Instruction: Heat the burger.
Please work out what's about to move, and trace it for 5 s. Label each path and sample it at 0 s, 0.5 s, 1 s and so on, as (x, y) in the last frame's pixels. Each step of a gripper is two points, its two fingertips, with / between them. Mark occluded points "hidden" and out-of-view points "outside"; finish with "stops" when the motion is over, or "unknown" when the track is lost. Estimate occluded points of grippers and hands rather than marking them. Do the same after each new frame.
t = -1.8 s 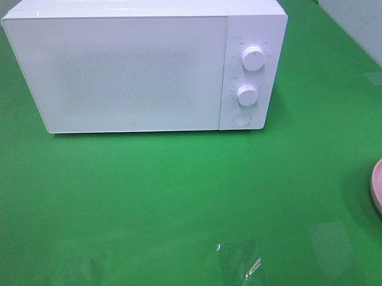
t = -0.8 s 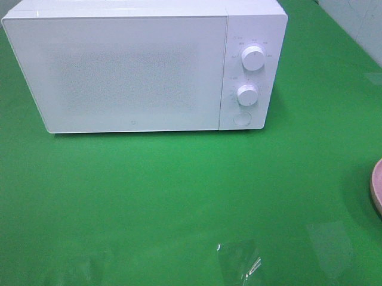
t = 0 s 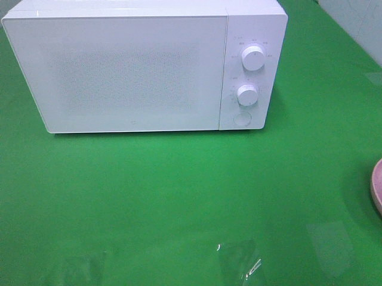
black robot gripper: outside outside (381, 88)/(381, 88) (344, 107)/(348, 107) (295, 119)/(299, 119) (277, 124)/(282, 124) (267, 128)/(272, 128) (267, 126)/(271, 127) (267, 126)/(269, 129) (265, 131)/(265, 134) (258, 132)/(258, 136)

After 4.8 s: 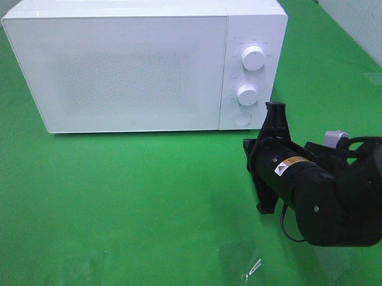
white microwave door: (122, 74) (122, 74) (122, 74) (122, 74) (122, 74) (121, 78) (113, 98) (101, 110) (88, 120) (75, 129) (73, 131)
black robot gripper: (261, 138)/(261, 141) (254, 124)/(254, 127) (250, 120)/(250, 123) (246, 118)/(246, 122) (243, 117)/(243, 120) (242, 116)/(242, 120) (241, 116)/(241, 120) (242, 115)/(242, 119) (244, 114)/(244, 118) (246, 113)/(246, 117) (245, 120)/(246, 124)

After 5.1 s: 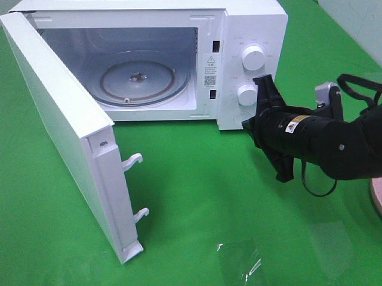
black robot gripper: (245, 122)/(246, 126) (255, 125)/(258, 127) (291, 141)/(302, 142) (326, 158)/(347, 158) (355, 173)/(381, 171) (357, 180)/(381, 174) (359, 187)/(381, 178) (354, 194)/(381, 184) (348, 200)/(381, 188) (351, 201)/(381, 190) (360, 202)/(381, 193)

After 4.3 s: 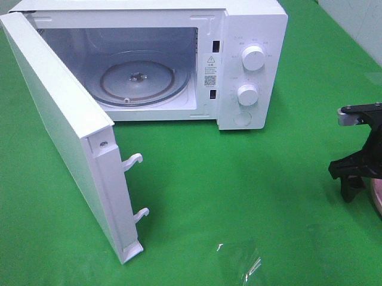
pink plate: (381, 193) (381, 193) (381, 192) (381, 192) hidden hidden hidden (381, 182) (381, 179) (359, 179) (334, 171)
burger: hidden hidden hidden hidden hidden hidden hidden hidden (381, 160) (371, 159) (342, 143)
black robot gripper: (347, 200)/(381, 188) (357, 202)/(381, 191) (366, 203)/(381, 195) (376, 204)/(381, 198) (381, 208)/(381, 201) (381, 213)/(381, 206) (381, 217)/(381, 210) (381, 223)/(381, 215) (381, 225)/(381, 217) (360, 229)/(362, 220) (338, 223)/(340, 215)

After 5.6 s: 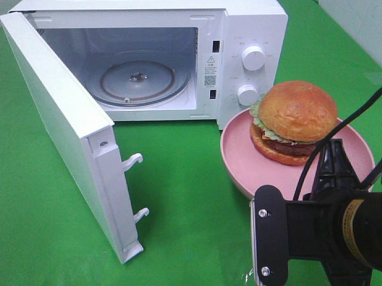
pink plate: (297, 158) (254, 167) (239, 160) (231, 163) (222, 160) (215, 145) (201, 131) (183, 126) (167, 125) (151, 123) (145, 115)
burger: (294, 123) (246, 127) (226, 124) (215, 129) (208, 127) (202, 110) (188, 98) (170, 97) (153, 99) (135, 100) (131, 92)
black robot gripper: (312, 210)/(313, 202) (281, 216)/(282, 208) (276, 206)/(276, 197) (277, 204)/(275, 195) (270, 204)/(265, 196) (262, 190)/(257, 182) (247, 172)/(242, 164) (226, 161)/(223, 153) (206, 152)/(204, 144) (187, 142)/(184, 135) (176, 130)/(174, 123)

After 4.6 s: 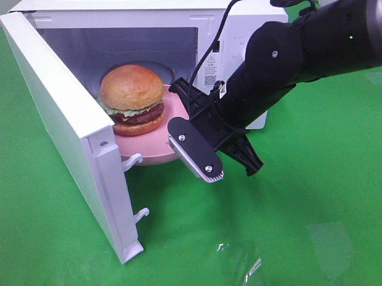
pink plate: (148, 123) (144, 114) (140, 104) (138, 96) (142, 90) (145, 83) (143, 79) (134, 81) (128, 82) stops
burger: (132, 100) (131, 89) (130, 79) (130, 69) (135, 63) (140, 57) (140, 54) (131, 55) (125, 55) stops
black robot gripper: (183, 141)/(180, 133) (175, 128)/(173, 121) (167, 115)/(165, 108) (160, 104)/(159, 97) (159, 99)/(158, 93) (157, 94)/(156, 88) (154, 89)/(153, 83) (147, 92)/(146, 86) (142, 92)/(141, 86) (145, 98)/(142, 80) (148, 104)/(144, 75)

